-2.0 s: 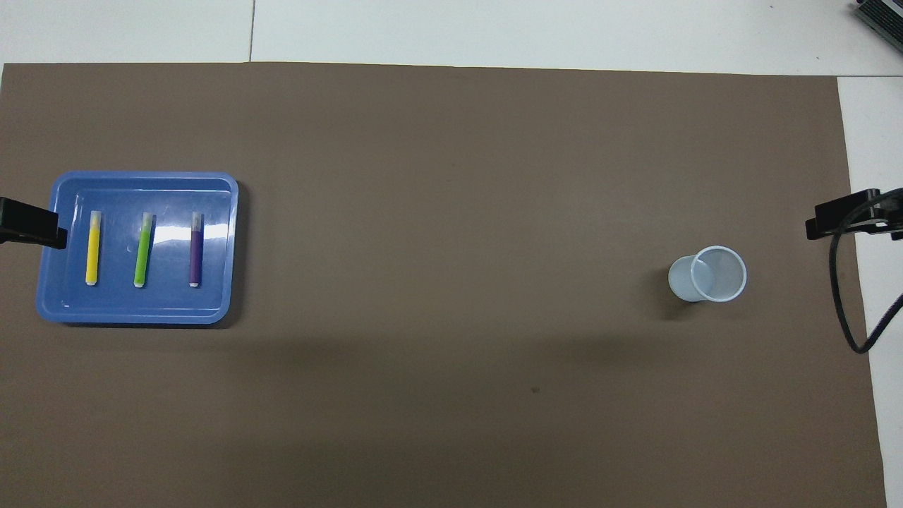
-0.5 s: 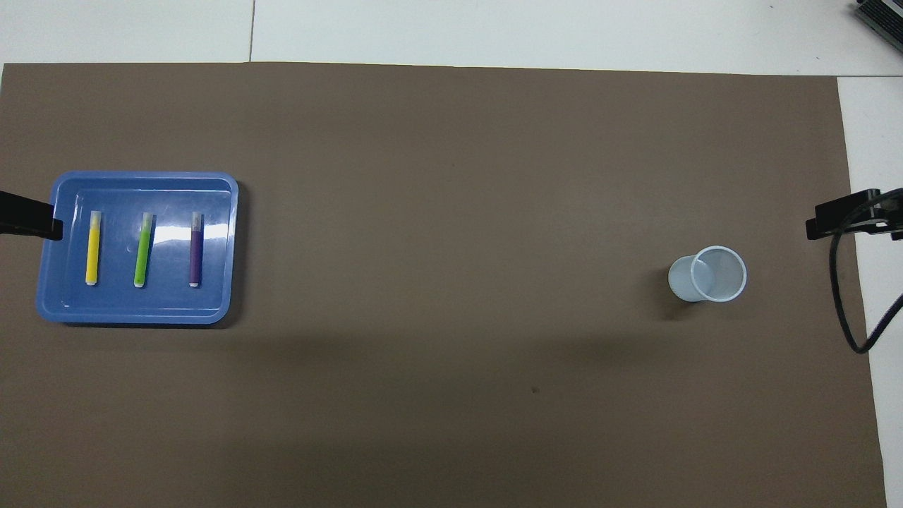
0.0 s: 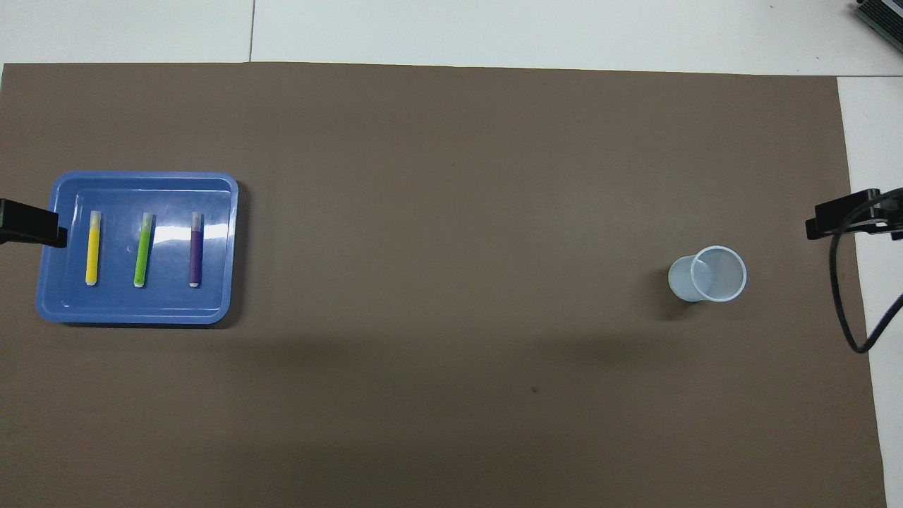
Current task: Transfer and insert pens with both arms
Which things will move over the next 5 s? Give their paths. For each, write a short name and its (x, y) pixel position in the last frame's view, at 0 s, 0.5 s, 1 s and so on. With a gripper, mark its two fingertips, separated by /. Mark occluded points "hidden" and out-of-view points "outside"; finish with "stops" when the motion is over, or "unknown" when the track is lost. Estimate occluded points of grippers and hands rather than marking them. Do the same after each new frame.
robot's left gripper: (56, 236)/outside (61, 237)/outside (89, 250)/(8, 253) (97, 254)/(17, 256) (95, 251)/(15, 253) (95, 249)/(15, 251) (103, 242)/(27, 245) (115, 235)/(45, 239) (145, 212)/(83, 216) (168, 205)/(111, 209) (191, 209)/(139, 212)
robot's right gripper: (901, 229)/(818, 229) (895, 228)/(812, 230) (895, 228)/(812, 230) (895, 229)/(812, 230) (895, 229)/(812, 230) (895, 229)/(812, 230) (895, 229)/(812, 230) (895, 229)/(812, 230) (891, 229)/(809, 231) (815, 234)/(743, 230) (732, 240)/(666, 233)

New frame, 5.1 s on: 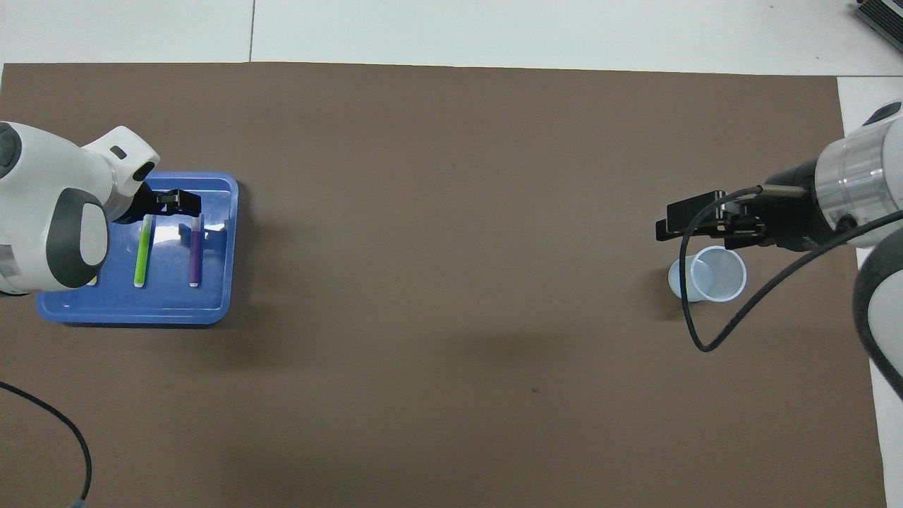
purple pen: (196, 250) (196, 250) (196, 250) (197, 249) (179, 232) (202, 230) (278, 238) (385, 260) (417, 266) (417, 254) (414, 252)
robot's left gripper: (193, 209)/(141, 213) (206, 223)/(160, 227) (212, 231)/(176, 235) (200, 232)/(191, 233) (181, 215)/(172, 217) (205, 210)/(196, 216) (293, 222)/(287, 231) (384, 251)/(380, 262) (406, 256)/(403, 267) (407, 246)/(403, 258) (405, 244)/(401, 255)
robot's right gripper: (728, 241)/(663, 233) (699, 249)/(637, 241) (683, 246)/(621, 232) (643, 248)/(581, 230) (616, 249)/(559, 227) (571, 250)/(517, 229) (538, 257)/(481, 250) (489, 244)/(439, 238) (484, 240)/(435, 236) (470, 252)/(425, 251) (458, 254)/(435, 253)

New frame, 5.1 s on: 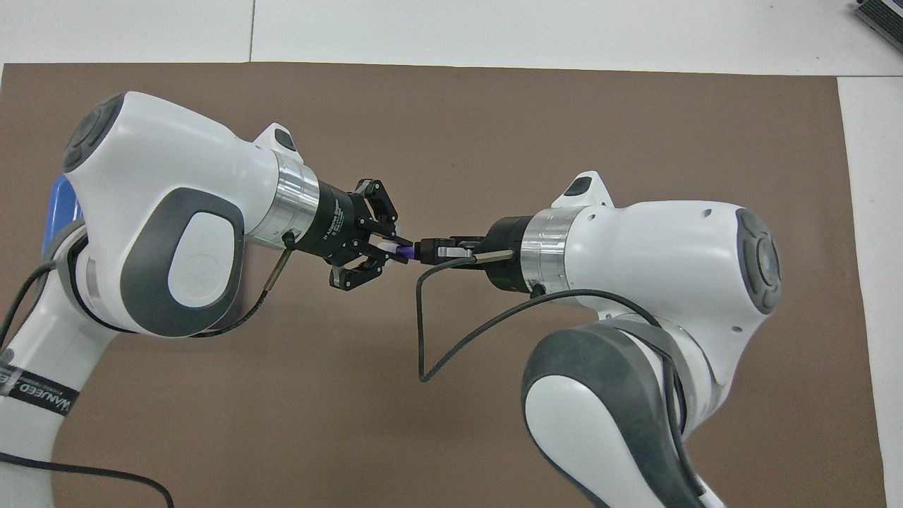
purple pen: (413, 253) (412, 254) (420, 256) (465, 263) (578, 258) (664, 254) (714, 253) (731, 265) (728, 277) (720, 279) (710, 284)
robot's left gripper: (404, 243)/(401, 255) (403, 243)/(400, 254) (404, 238)/(398, 259) (397, 205)/(380, 273) (328, 174)/(312, 240) (231, 163)/(201, 220) (174, 183)/(124, 219) (158, 207)/(101, 220) (155, 227)/(102, 223) (165, 228)/(116, 223) (167, 235)/(127, 231)
robot's right gripper: (458, 254)/(435, 253) (452, 254)/(440, 253) (452, 260)/(440, 260) (490, 262)/(478, 263) (606, 255)/(594, 257) (690, 250)/(676, 252) (740, 249)/(726, 251) (761, 263)/(748, 264) (762, 275)/(749, 277) (755, 276)/(743, 277) (767, 272)/(724, 276)

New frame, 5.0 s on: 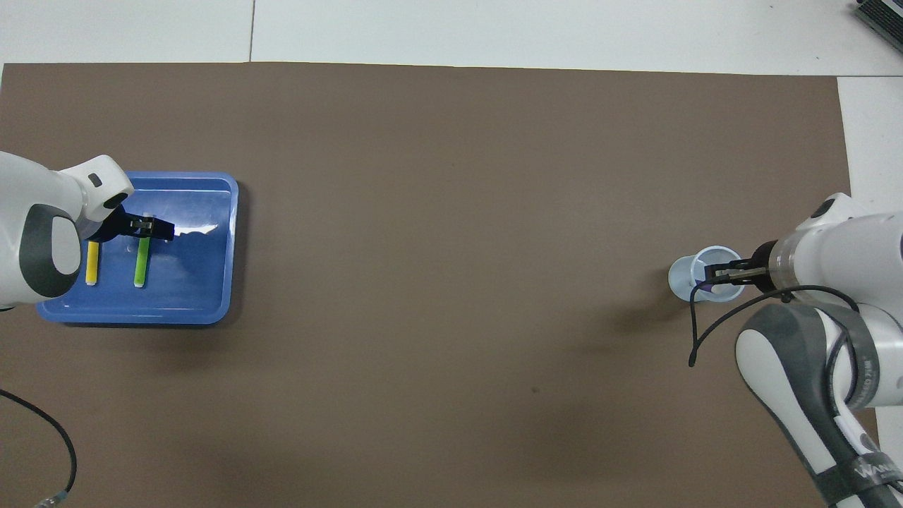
green pen: (142, 250) (144, 250) (148, 251) (165, 256) (232, 266) (328, 273) (402, 271) (440, 266) (447, 260) stops
robot's left gripper: (167, 235)/(127, 231) (159, 237)/(139, 235) (155, 238)/(147, 238) (170, 236)/(161, 238) (232, 255)/(224, 261) (327, 265)/(321, 274) (394, 258)/(390, 269) (424, 248)/(422, 260) (430, 246)/(427, 258) stops
robot's right gripper: (767, 272)/(724, 276) (770, 271)/(721, 276) (772, 276)/(721, 279) (701, 282)/(656, 281) (647, 275)/(606, 275) (581, 263)/(543, 261) (530, 265)/(491, 263) (507, 268)/(467, 267) (488, 267)/(472, 266) stops

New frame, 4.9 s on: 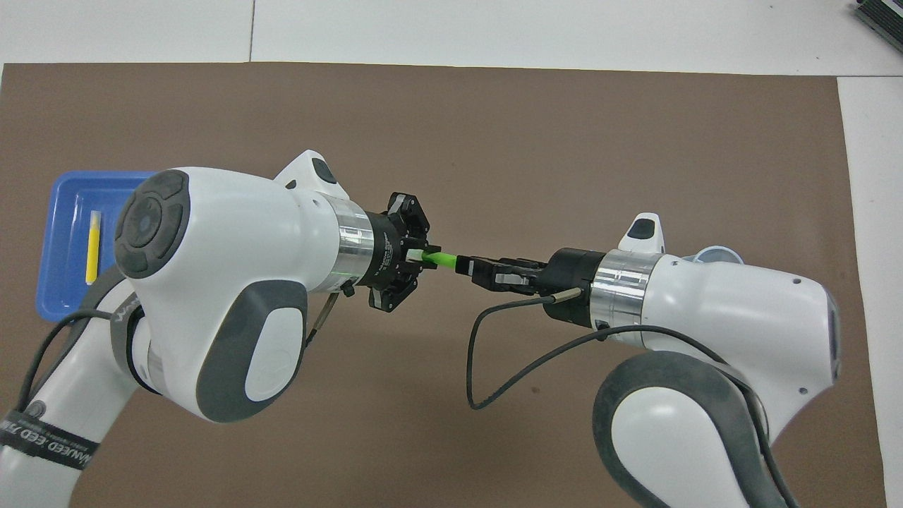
green pen: (449, 261) (458, 261) (502, 263) (608, 265) (695, 264) (742, 264) (741, 270) (734, 277) (724, 283) (706, 277) (705, 274)
robot's left gripper: (432, 248)/(430, 259) (433, 228)/(423, 278) (334, 192)/(319, 258) (200, 199)/(161, 250) (125, 217)/(64, 234) (125, 213)/(69, 212) (113, 221)/(62, 217) (123, 223)/(74, 219) (123, 227)/(78, 224) (109, 227)/(93, 226) (107, 227)/(98, 227)
robot's right gripper: (484, 266)/(473, 266) (496, 267)/(485, 268) (555, 266)/(544, 268) (658, 264)/(645, 267) (735, 263)/(721, 267) (783, 262)/(768, 265) (785, 275)/(770, 278) (769, 281)/(756, 283) (761, 278)/(747, 281) (784, 271)/(726, 282) (795, 275)/(732, 285)

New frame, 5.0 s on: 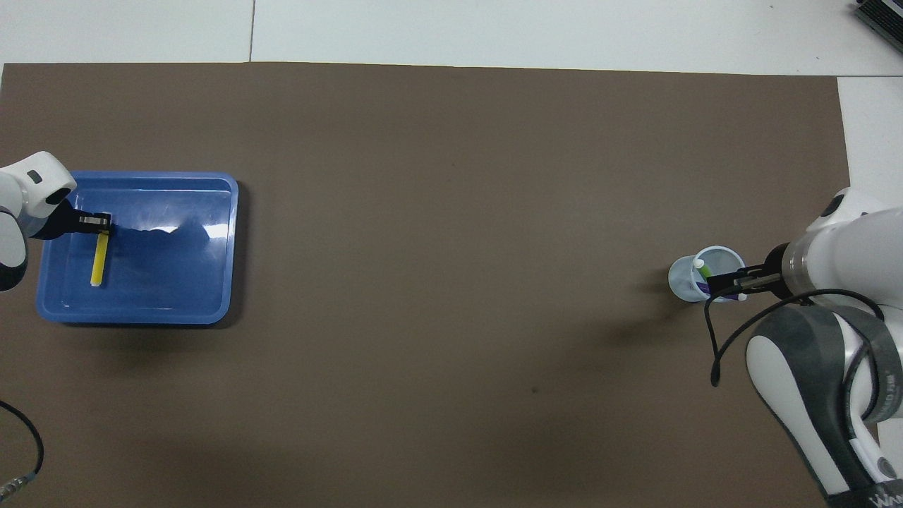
yellow pen: (102, 250) (138, 234) (180, 253) (308, 268) (424, 274) (473, 270) stops
robot's left gripper: (107, 227)/(98, 227) (140, 210)/(131, 213) (175, 232)/(166, 238) (299, 250)/(292, 260) (399, 261)/(395, 273) (447, 255)/(446, 267) stops
robot's right gripper: (795, 274)/(732, 285) (782, 286)/(719, 295) (735, 292)/(676, 296) (655, 289)/(605, 294) (595, 275)/(549, 281) (571, 274)/(524, 281) (543, 272)/(496, 279) (538, 262)/(495, 266) (521, 263)/(487, 266) (502, 264)/(490, 266) (501, 264)/(490, 265)

